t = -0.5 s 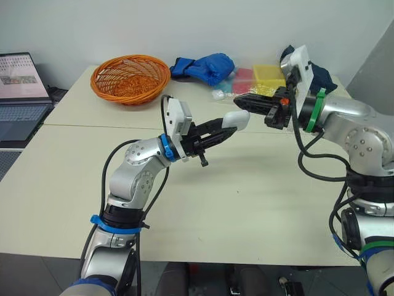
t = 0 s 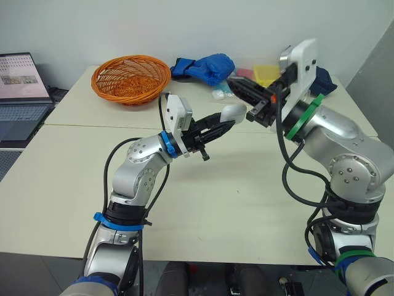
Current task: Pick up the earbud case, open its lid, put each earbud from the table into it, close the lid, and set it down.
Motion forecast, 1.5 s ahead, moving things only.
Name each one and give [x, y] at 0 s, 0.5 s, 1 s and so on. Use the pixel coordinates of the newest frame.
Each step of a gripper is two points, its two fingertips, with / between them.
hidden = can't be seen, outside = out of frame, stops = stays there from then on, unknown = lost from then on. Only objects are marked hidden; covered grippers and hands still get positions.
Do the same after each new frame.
white earbud case: [233, 115] [231, 117] [218, 137] [208, 162]
left gripper: [235, 121]/[229, 114] [233, 123]/[227, 116] [220, 141]/[216, 137] [210, 163]/[207, 162]
right gripper: [227, 81]/[230, 78] [229, 105]/[232, 103] [245, 141]/[257, 118] [251, 184]/[259, 154]

